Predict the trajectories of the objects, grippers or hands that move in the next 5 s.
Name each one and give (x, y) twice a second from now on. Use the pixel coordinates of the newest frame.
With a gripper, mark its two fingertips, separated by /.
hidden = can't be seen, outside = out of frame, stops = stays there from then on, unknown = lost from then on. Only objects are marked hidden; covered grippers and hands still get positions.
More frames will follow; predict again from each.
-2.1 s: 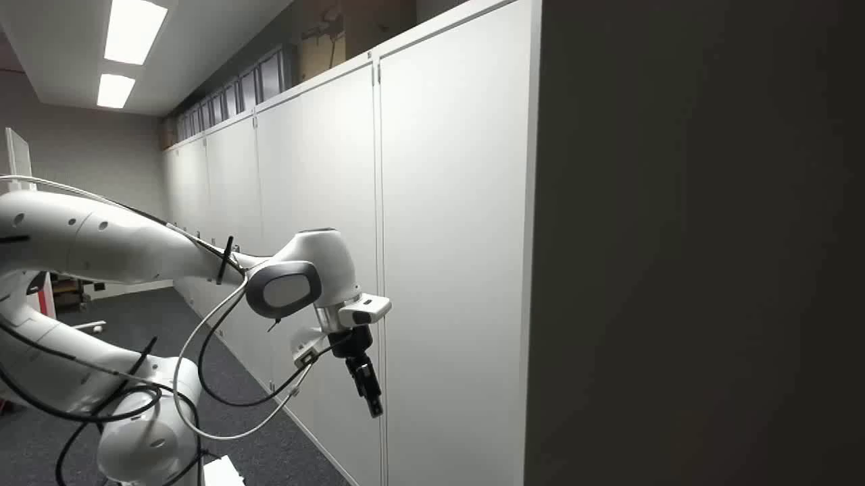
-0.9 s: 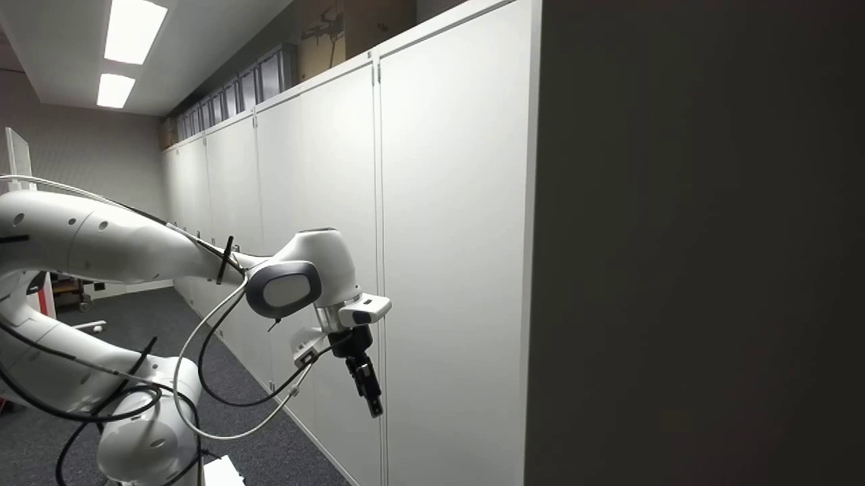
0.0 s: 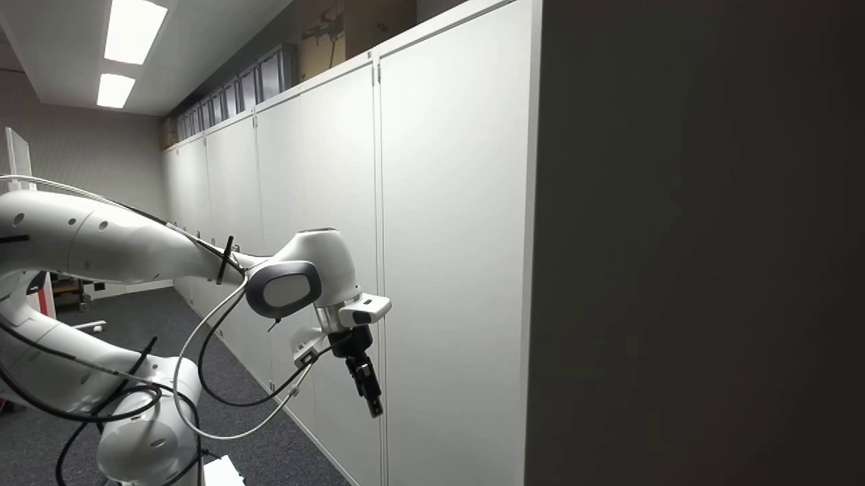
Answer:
gripper: (379, 414)/(367, 395) (379, 415)/(368, 395) (381, 423)/(375, 399) (390, 430)/(386, 404) (398, 444)/(397, 416) (411, 447)/(412, 417) (418, 458)/(422, 424) (429, 471)/(435, 433) (442, 484)/(447, 442) outside/(453, 459) outside

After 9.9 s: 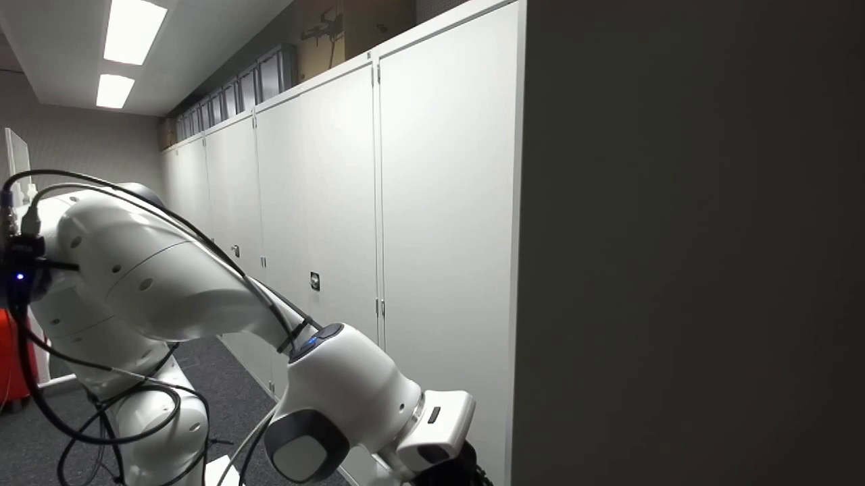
grey cabinet door: (689, 244) (683, 244) (677, 244) (674, 243) stops
gripper: outside outside outside/(487, 473) (502, 478)/(479, 446) (497, 459)/(477, 429) (495, 444)/(477, 415) (490, 432)/(477, 405) (486, 421)/(476, 395) (486, 415)/(478, 390) (485, 411)/(480, 387) (483, 406)/(481, 383)

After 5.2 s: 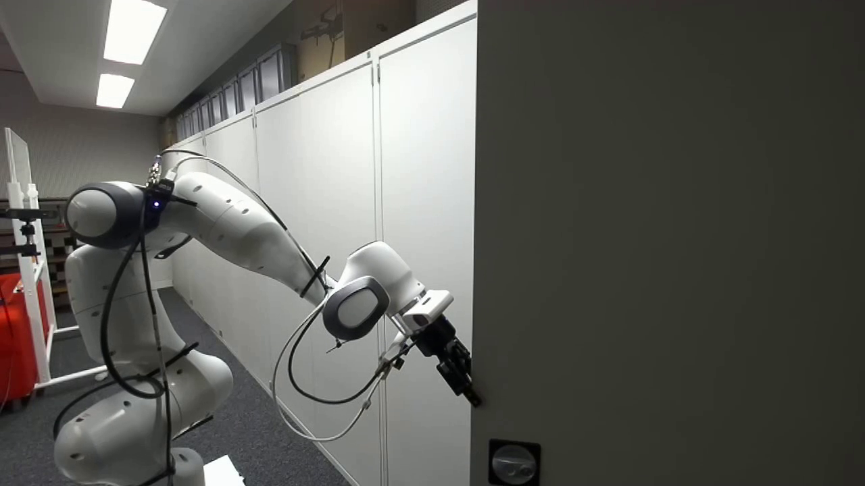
gripper: (483, 403)/(481, 380) (483, 397)/(482, 375) (482, 391)/(482, 370) (482, 386)/(483, 366) (482, 383)/(484, 364) (483, 379)/(486, 361) (484, 375)/(487, 357) (484, 372)/(489, 355) (485, 364)/(490, 349) (486, 357)/(492, 343) (491, 354)/(496, 340)

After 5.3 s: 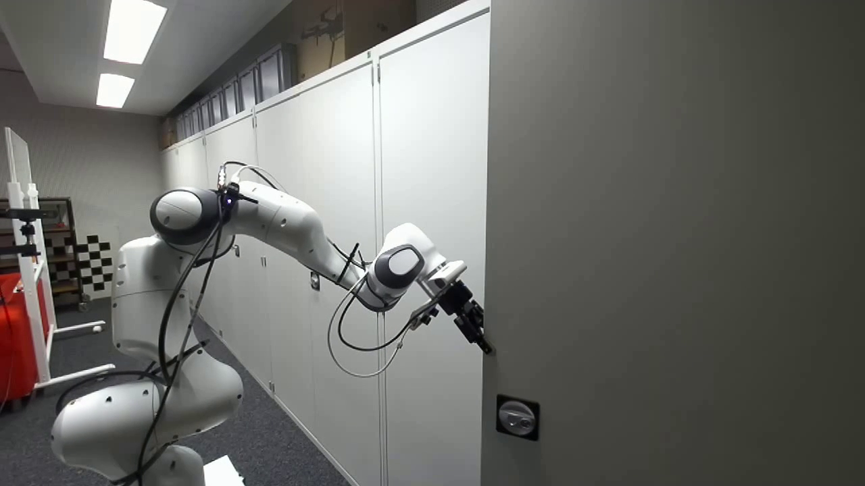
gripper: (494, 351)/(498, 338) (498, 346)/(501, 333) (502, 339)/(503, 327) (506, 331)/(504, 320) (507, 320)/(503, 310) (509, 315)/(504, 305) (513, 311)/(506, 301) (517, 309)/(508, 299) (521, 305)/(510, 295) (523, 302)/(510, 292) (524, 298)/(509, 289)

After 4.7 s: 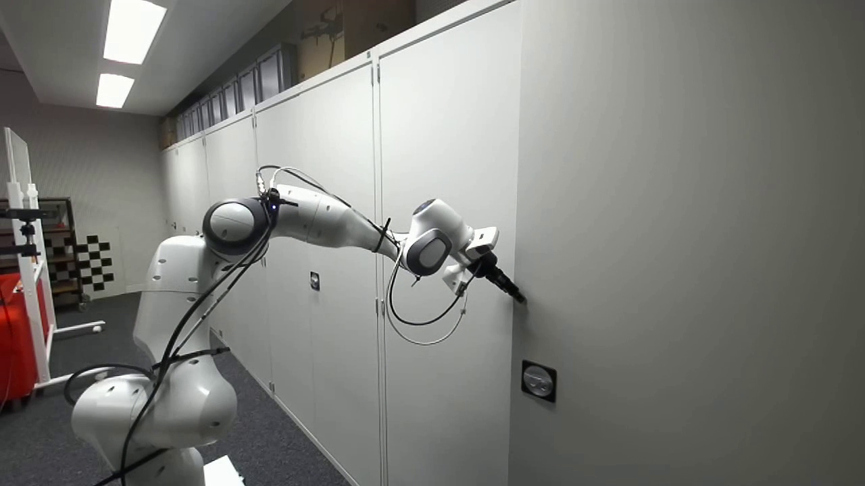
gripper: (524, 300)/(509, 291) (525, 298)/(508, 288) (527, 297)/(509, 287) (527, 297)/(508, 286) (529, 300)/(509, 290) (516, 324)/(497, 314) (492, 351)/(475, 341) (473, 370)/(457, 355) (457, 383)/(442, 362) (466, 405)/(448, 383) (489, 413)/(466, 394)

